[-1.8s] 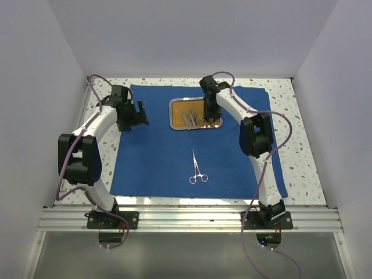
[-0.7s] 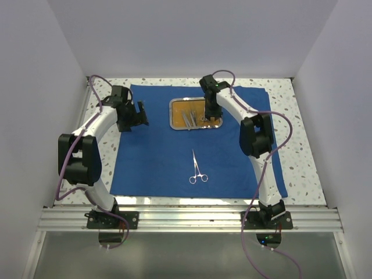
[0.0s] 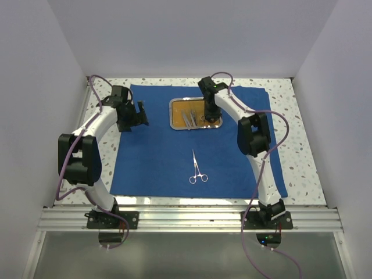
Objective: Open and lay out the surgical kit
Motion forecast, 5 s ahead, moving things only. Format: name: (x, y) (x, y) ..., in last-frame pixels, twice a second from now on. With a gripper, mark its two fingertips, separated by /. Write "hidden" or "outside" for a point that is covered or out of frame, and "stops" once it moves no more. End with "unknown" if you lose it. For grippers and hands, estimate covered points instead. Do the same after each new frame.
small steel scissors: (210, 116) (209, 113) (208, 109) (205, 143) (201, 167) (199, 170) stops
robot's left gripper: (132, 130)/(148, 124) (132, 130)/(148, 124) (132, 130)/(148, 124) (134, 122)/(150, 116) (138, 110)/(153, 104) (136, 115)/(152, 109) (133, 120)/(149, 114) (132, 129)/(148, 123) (131, 133)/(147, 127) stops
robot's right gripper: (211, 121)/(214, 121) (212, 121)/(212, 121) (212, 109)/(212, 109) (204, 143)/(204, 143) (207, 174)/(207, 174) (192, 137)/(210, 135) (207, 104)/(218, 104) (202, 105)/(211, 105) (206, 109)/(208, 109) stops

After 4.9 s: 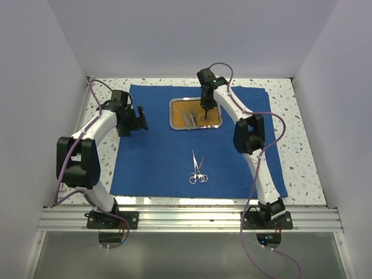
larger steel scissors: (206, 113) (202, 142) (197, 170) stops
robot's left gripper: (131, 135)/(148, 129) (132, 133)/(148, 128) (137, 124)/(153, 119) (164, 111)/(180, 107) (182, 119)/(191, 117) (182, 125)/(186, 124) (183, 123)/(187, 122) (184, 121)/(188, 120) (182, 124)/(186, 123) (185, 121)/(186, 121) (183, 122)/(183, 122)
robot's right gripper: (206, 109)/(207, 109) (197, 129)/(198, 130) (196, 164)/(198, 164) (191, 138)/(206, 138) (213, 140)/(229, 139) (218, 142)/(234, 142) (216, 141)/(232, 141) stops

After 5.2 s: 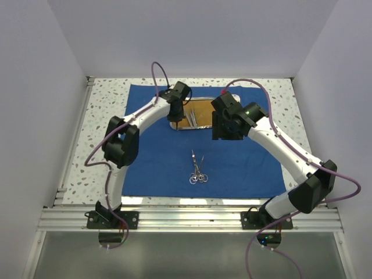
steel scalpel handle: (177, 120) (159, 141) (154, 161) (151, 171) stops
robot's left gripper: (177, 121)/(177, 121) (152, 157)/(152, 157) (148, 170)/(157, 169) (147, 154)/(166, 152) (146, 150)/(166, 148) stops
robot's right gripper: (216, 138)/(230, 138) (198, 113)/(210, 113) (187, 108)/(198, 108) (187, 116)/(194, 116) (188, 121)/(192, 121) (190, 124)/(192, 124) (191, 125)/(193, 124) (191, 122)/(191, 121) (184, 129)/(188, 128) (191, 124)/(198, 123) (191, 125)/(196, 124)

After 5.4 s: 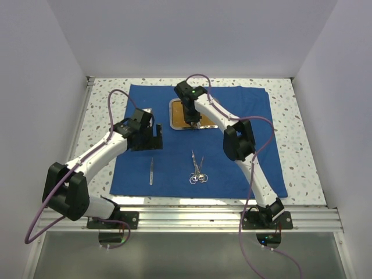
steel scalpel handle: (192, 119) (194, 119) (194, 119) (194, 119) (194, 119) (194, 120) hidden hidden (168, 158) (159, 169) (158, 171)
robot's left gripper: (144, 149)/(161, 147) (143, 150)/(161, 148) (144, 150)/(162, 148) (145, 149)/(163, 148) (145, 149)/(163, 148) (145, 150)/(162, 149) (145, 150)/(162, 149) (143, 143)/(160, 142) (128, 127)/(145, 122) (118, 125)/(134, 118) (114, 120)/(131, 113)
robot's right gripper: (191, 124)/(194, 124) (194, 122)/(195, 122) (194, 119)/(194, 119) (191, 113)/(197, 113) (190, 121)/(195, 121) (194, 125)/(194, 125) (191, 119)/(191, 119) (189, 130)/(189, 130) (166, 171)/(166, 171) (148, 176)/(163, 173) (157, 137)/(176, 136)

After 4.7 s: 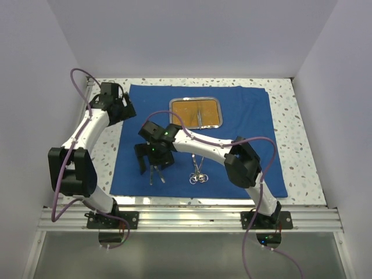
steel scalpel handle: (199, 119) (199, 119) (200, 119) (201, 119) hidden hidden (193, 124) (171, 146) (167, 152) (161, 171) (160, 171)
thin steel tweezers: (199, 117) (199, 117) hidden hidden hidden hidden (191, 123) (166, 145) (167, 145) hidden (167, 145)
robot's left gripper: (116, 122)/(133, 116) (114, 123)/(131, 116) (117, 126)/(133, 120) (118, 128)/(134, 122) (118, 128)/(134, 122) (119, 128)/(134, 122) (119, 128)/(135, 121) (120, 119)/(136, 112) (120, 122)/(136, 115) (121, 122)/(136, 116) (143, 120)/(159, 116)
robot's right gripper: (142, 173)/(161, 169) (188, 109)/(205, 111) (199, 120)/(206, 120) (198, 123)/(203, 123) (201, 123)/(201, 123) (203, 122)/(203, 122) (197, 121)/(197, 121) (170, 147)/(170, 147) (162, 156)/(162, 156) (155, 176)/(165, 174) (164, 148)/(178, 145)

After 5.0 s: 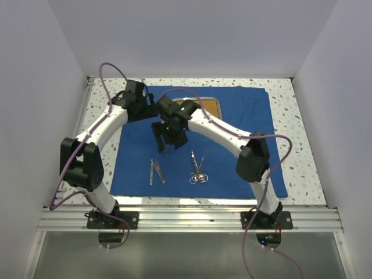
thin steel tweezers: (167, 145) (167, 145) (167, 145) (167, 145) hidden hidden hidden (231, 174) stops
robot's left gripper: (139, 119)/(155, 115) (164, 138)/(179, 137) (162, 150)/(170, 150) (170, 143)/(170, 143) (218, 154)/(218, 154) (223, 177)/(240, 177) (206, 151)/(231, 148) (123, 148)/(145, 140) (125, 135)/(151, 133) (126, 117)/(152, 115) (126, 117)/(151, 115)
robot's right gripper: (161, 151)/(175, 148) (205, 135)/(220, 134) (210, 134)/(225, 132) (212, 132)/(227, 131) (243, 129)/(262, 130) (254, 134)/(276, 136) (228, 119)/(248, 120) (198, 112)/(214, 111) (192, 117)/(207, 115) (197, 120)/(203, 119) (201, 118)/(201, 118)

